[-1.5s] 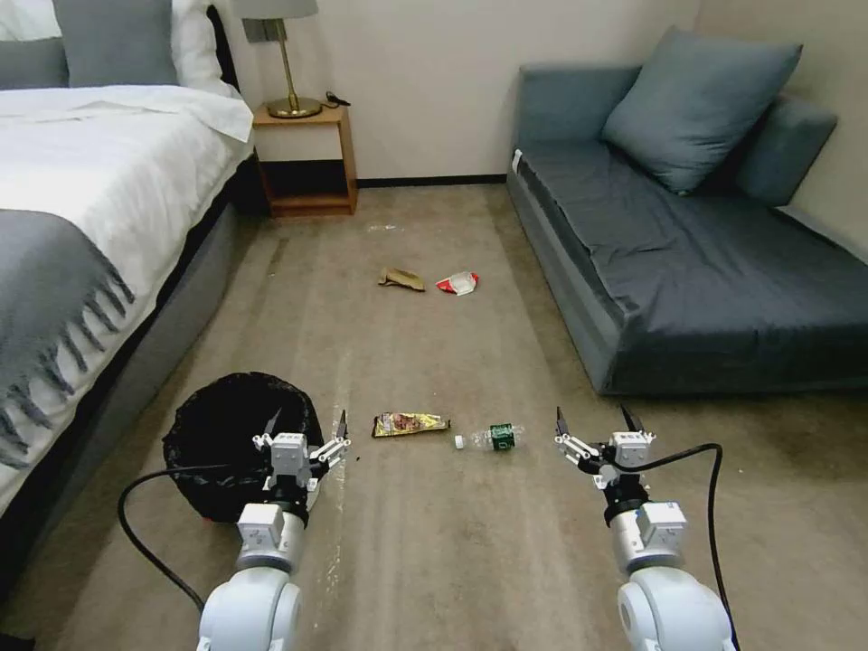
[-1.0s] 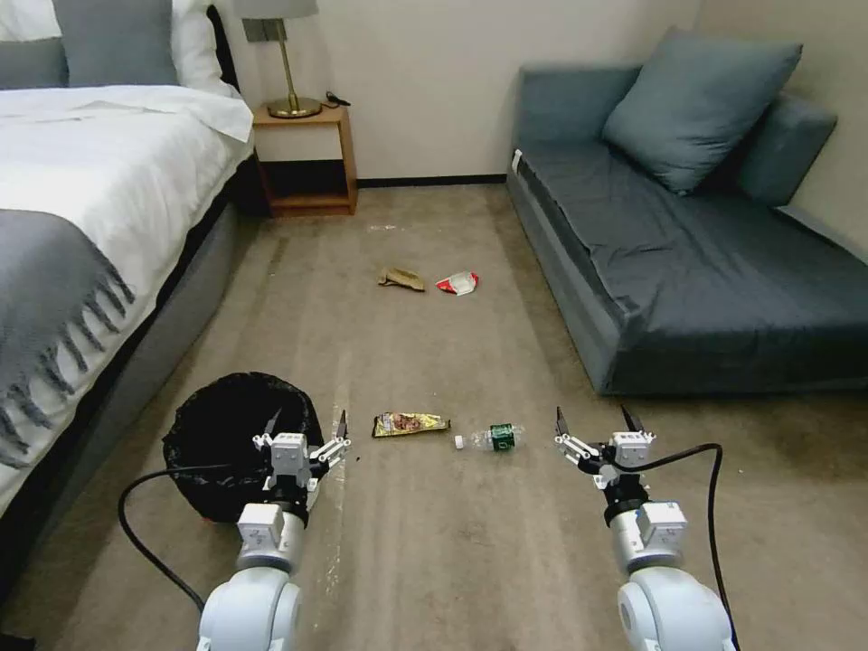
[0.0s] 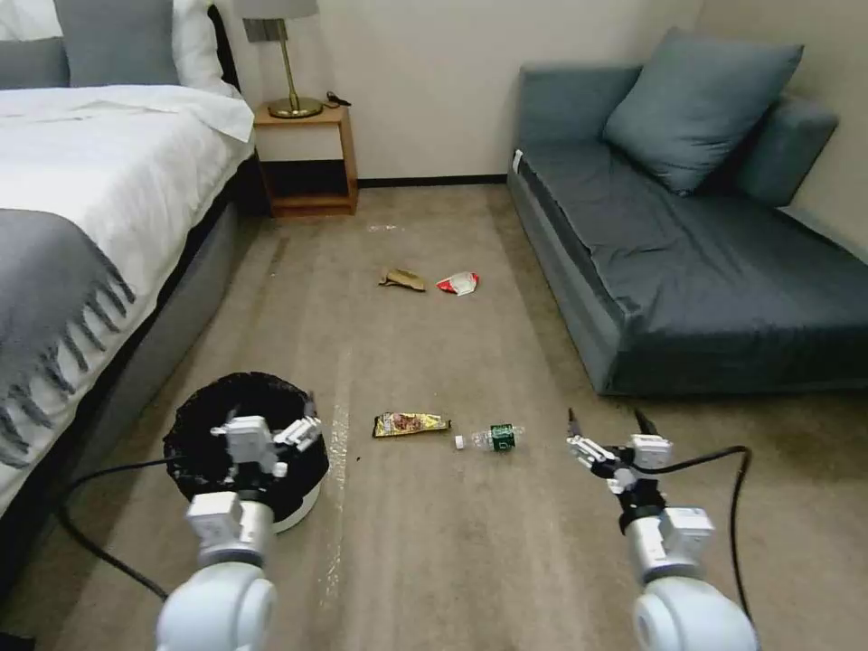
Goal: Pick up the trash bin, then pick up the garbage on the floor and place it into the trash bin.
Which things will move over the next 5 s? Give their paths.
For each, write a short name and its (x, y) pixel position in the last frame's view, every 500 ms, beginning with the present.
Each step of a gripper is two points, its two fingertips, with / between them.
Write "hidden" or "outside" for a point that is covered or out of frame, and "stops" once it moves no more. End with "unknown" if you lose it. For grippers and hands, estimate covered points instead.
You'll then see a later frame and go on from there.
robot's left gripper: (249, 401)/(314, 395) (180, 386)/(254, 363) (176, 397)/(246, 375) (114, 440)/(180, 407) (125, 472)/(174, 431) (178, 476)/(218, 439) (157, 473)/(196, 437) (154, 478)/(194, 442) (186, 487)/(221, 458) (194, 489)/(212, 473) (191, 480)/(193, 478)
robot's right gripper: (636, 412)/(570, 411) (667, 444)/(597, 430) (664, 440)/(592, 432) (662, 440)/(590, 433) (656, 441)/(586, 435) (669, 443)/(597, 436) (661, 446)/(592, 438) (654, 447)/(585, 440) (664, 451)/(595, 444) (661, 457)/(591, 449) (661, 460)/(590, 451)

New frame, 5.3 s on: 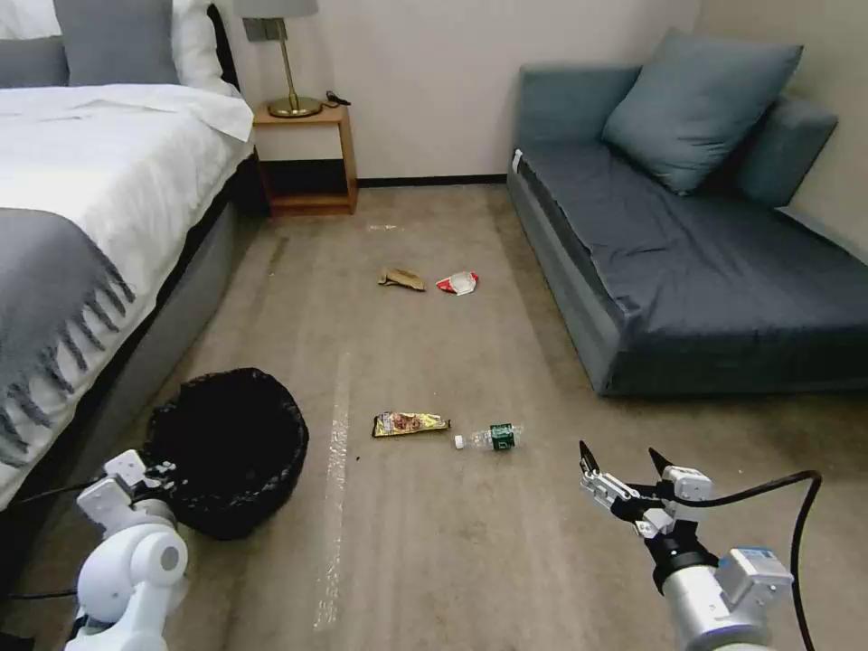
trash bin with black liner: (226, 453) (203, 441) (203, 447) (201, 450) (200, 453) (198, 454) (201, 456) (202, 460) (205, 462) (212, 463) (217, 469)
clear plastic bottle with green label: (491, 438) (491, 438) (491, 441) (493, 448) (494, 464) (498, 481) (499, 503) (503, 526) (506, 548) (508, 562) (509, 563)
yellow snack wrapper: (410, 425) (410, 425) (410, 427) (410, 434) (409, 448) (410, 462) (407, 483) (406, 503) (405, 524) (404, 537) (404, 537)
crumpled brown paper: (401, 279) (401, 279) (402, 281) (404, 284) (402, 290) (401, 298) (399, 308) (398, 316) (397, 325) stops
robot's left gripper: (163, 463)/(165, 461) (125, 442)/(127, 441) (125, 446)/(127, 445) (124, 452)/(127, 451) (121, 455)/(123, 454) (120, 457)/(122, 456) (122, 460)/(124, 459) (123, 466)/(126, 465) (125, 466)/(128, 465) (139, 465)/(141, 464) (144, 469)/(146, 468)
robot's right gripper: (652, 453)/(584, 445) (645, 446)/(577, 442) (644, 447)/(576, 444) (642, 450)/(574, 447) (641, 453)/(573, 451) (641, 457)/(573, 455) (644, 459)/(576, 458) (637, 469)/(570, 469) (631, 474)/(566, 476) (612, 469)/(557, 486) (580, 495)/(554, 538)

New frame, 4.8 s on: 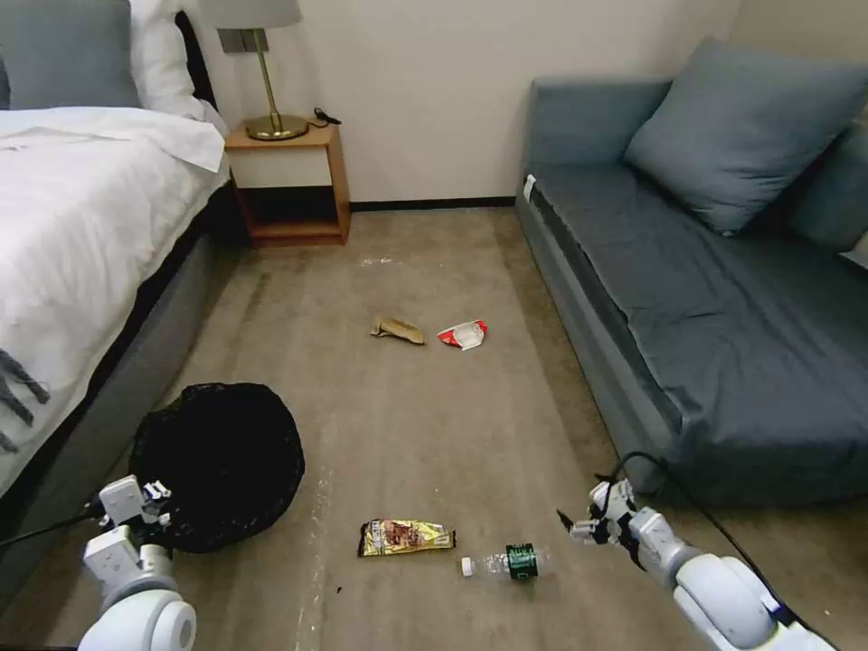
trash bin with black liner: (218, 467) (215, 472) (214, 476) (217, 477) (221, 477) (224, 478) (226, 478) (233, 471) (246, 452) (249, 442) (249, 439)
clear plastic bottle with green label: (509, 563) (509, 563) (508, 563) (508, 564) (507, 564) (493, 529) (478, 494) (427, 449) (322, 389) (263, 394) (269, 428)
robot's left gripper: (143, 468)/(146, 467) (141, 467)/(143, 466) (138, 480)/(141, 479) (142, 477)/(145, 476) (147, 478)/(150, 476) (147, 477)/(149, 476) (148, 484)/(151, 482) (159, 470)/(162, 469) (176, 450)/(178, 449) (179, 445)/(181, 444) (176, 443)/(178, 442)
robot's right gripper: (596, 478)/(559, 513) (557, 512)/(536, 561) (542, 525)/(526, 579) (529, 530)/(515, 584) (523, 530)/(511, 582) (520, 538)/(513, 572) (505, 541)/(501, 554) (445, 429)/(437, 438) (328, 391)/(318, 400) (267, 407)/(255, 417) (286, 433)/(270, 449)

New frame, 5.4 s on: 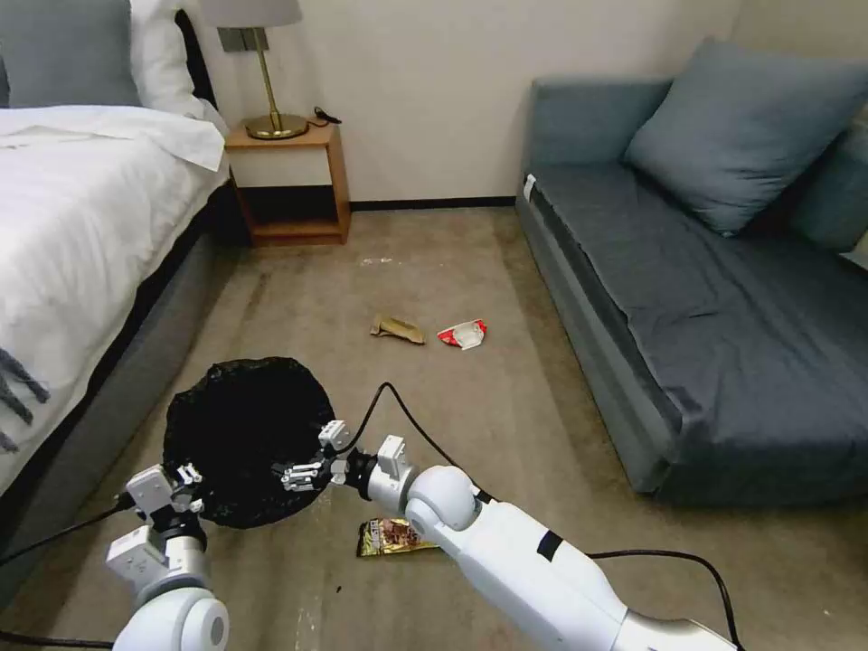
trash bin with black liner: (250, 442) (232, 439) (224, 452) (225, 460) (225, 466) (227, 465) (230, 468) (235, 467) (238, 462) stops
clear plastic bottle with green label: (260, 461) (250, 465) (241, 476) (244, 483) (246, 487) (247, 485) (250, 489) (254, 490) (257, 485) stops
yellow snack wrapper: (404, 537) (404, 537) (404, 537) (404, 537) (405, 536) (407, 524) (403, 487) (361, 433) (274, 418) (256, 431) (258, 427)
robot's left gripper: (178, 448)/(181, 447) (157, 447)/(160, 446) (147, 455)/(149, 454) (150, 465)/(152, 464) (147, 470)/(150, 468) (151, 469)/(154, 468) (153, 472)/(155, 471) (160, 470)/(162, 469) (164, 464)/(167, 463) stops
robot's right gripper: (296, 426)/(264, 462) (334, 433)/(299, 482) (412, 480)/(392, 529) (439, 510)/(422, 558) (439, 511)/(424, 551) (439, 521)/(434, 536) (434, 514)/(434, 515) (388, 441)/(388, 441) (281, 472)/(281, 472) (283, 471)/(283, 471) (282, 458)/(272, 469)

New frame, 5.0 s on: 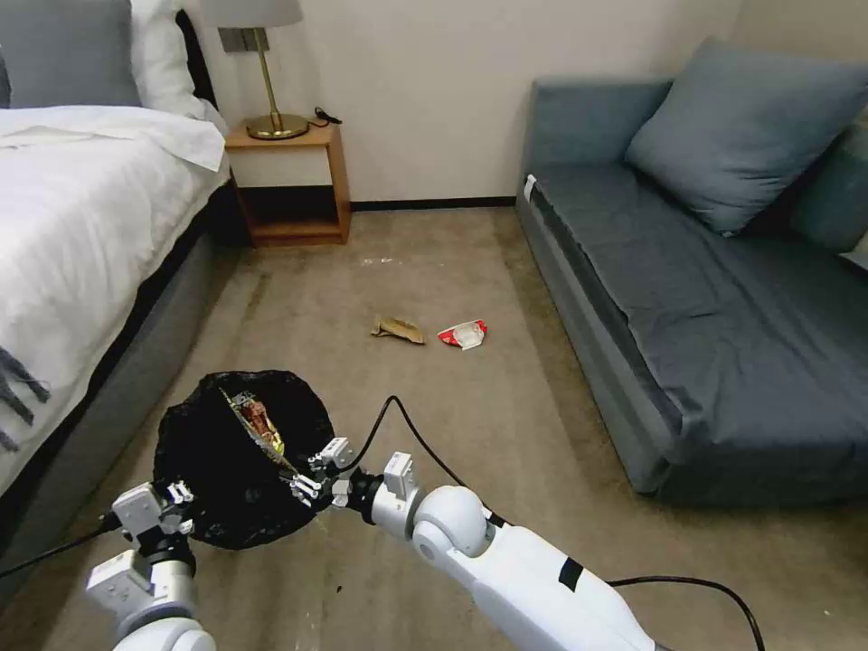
trash bin with black liner: (244, 458) (244, 458) (240, 461) (228, 456) (215, 460) (212, 462) (212, 464) (209, 468) (207, 471) stops
clear plastic bottle with green label: (262, 483) (262, 483) (258, 484) (248, 479) (235, 480) (230, 481) (230, 483) (228, 487) (226, 490) stops
yellow snack wrapper: (258, 427) (260, 435) (255, 477) (243, 480) (229, 483) (224, 486) (224, 487) (222, 491) (219, 494) stops
crumpled brown paper: (397, 330) (397, 330) (397, 330) (397, 330) (397, 330) (397, 330) (397, 335) (394, 350) (392, 365) (391, 387) (389, 412)
robot's left gripper: (170, 464)/(173, 463) (169, 466)/(171, 465) (167, 470)/(169, 469) (150, 468)/(152, 466) (135, 462)/(138, 461) (132, 473)/(134, 471) (134, 474)/(136, 472) (133, 478)/(135, 477) (128, 483)/(130, 481) stops
robot's right gripper: (282, 458)/(272, 469) (301, 452)/(267, 490) (298, 459)/(256, 511) (352, 410)/(308, 443) (489, 396)/(442, 405) (510, 397)/(462, 405) (519, 396)/(472, 404) (515, 398)/(468, 408) (511, 403)/(464, 413) stops

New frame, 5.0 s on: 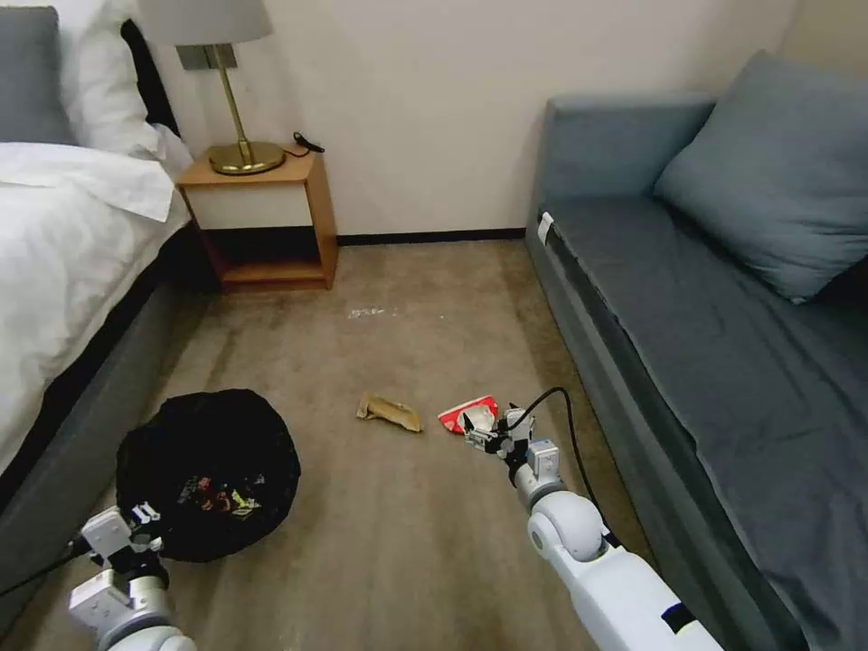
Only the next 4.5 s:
crumpled brown paper: (389, 412) (386, 448) (384, 478) (384, 483) (384, 483) (384, 483) (384, 483) (347, 450) (310, 418) (254, 389)
robot's right gripper: (511, 406)/(465, 415) (505, 408)/(460, 419) (491, 408)/(446, 422) (438, 413)/(400, 437) (409, 425)/(376, 453) (406, 458)/(377, 491) (404, 475)/(388, 496) (393, 482)/(390, 485) (372, 450)/(370, 451) (273, 417)/(271, 419)

